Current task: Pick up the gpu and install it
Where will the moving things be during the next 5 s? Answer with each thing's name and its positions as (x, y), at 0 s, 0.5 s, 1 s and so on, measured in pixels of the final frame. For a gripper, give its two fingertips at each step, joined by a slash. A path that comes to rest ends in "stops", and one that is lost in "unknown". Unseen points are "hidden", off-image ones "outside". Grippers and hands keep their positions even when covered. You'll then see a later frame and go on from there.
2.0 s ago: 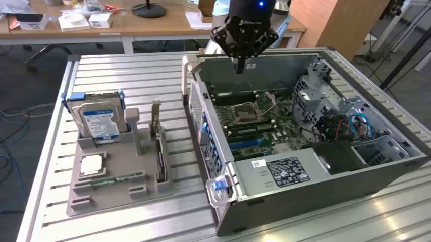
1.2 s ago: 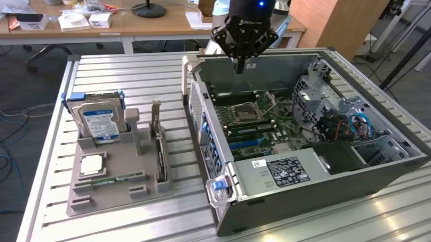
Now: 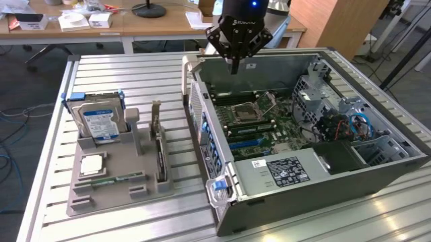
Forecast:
gripper: (232, 72)/(232, 72) (227, 72)/(227, 72) (222, 73)/(222, 73) (216, 73)/(216, 73) (209, 74)/(209, 74) (201, 75)/(201, 75) (193, 75)/(193, 75) (185, 76)/(185, 76) (176, 77)/(176, 77) (168, 78)/(168, 78) (160, 79)/(160, 79)

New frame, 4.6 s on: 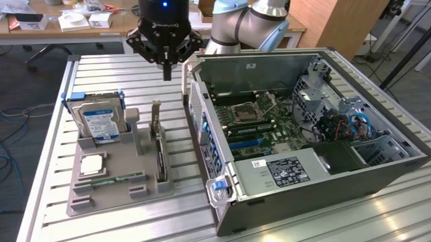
gripper: (167, 78)/(166, 78) (159, 79)/(159, 79) (156, 79)/(156, 79) (156, 79)/(156, 79) (156, 81)/(156, 81) (155, 84)/(155, 84) (155, 88)/(155, 88) (156, 92)/(156, 92) (156, 95)/(156, 95) (156, 98)/(156, 98) (157, 101)/(156, 101)

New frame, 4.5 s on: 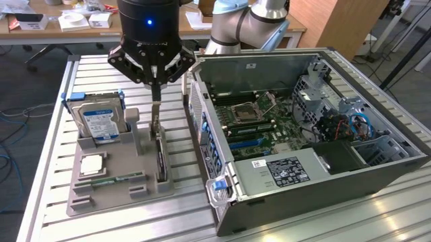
gripper: (156, 98)/(156, 98) (157, 101)/(156, 101) (157, 101)/(156, 101) (157, 101)/(156, 101) (157, 101)/(156, 101) (161, 101)/(152, 101) (164, 100)/(149, 101) (164, 103)/(149, 103) (164, 106)/(150, 107) (165, 110)/(150, 111) (165, 113)/(151, 114)

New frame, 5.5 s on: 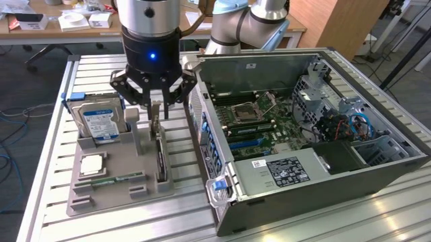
gripper: (165, 117)/(151, 117) (165, 120)/(151, 121) (166, 123)/(152, 124) (166, 126)/(152, 127) (166, 129)/(153, 130) (166, 132)/(153, 133) (166, 135)/(153, 136) (167, 137)/(154, 138) (167, 139)/(154, 140) stops

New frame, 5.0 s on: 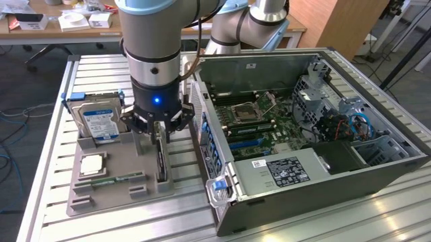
gripper: (167, 141)/(154, 142) (167, 141)/(154, 142) (169, 141)/(153, 142) (169, 144)/(153, 145) (169, 146)/(153, 147) (169, 148)/(154, 149) stops

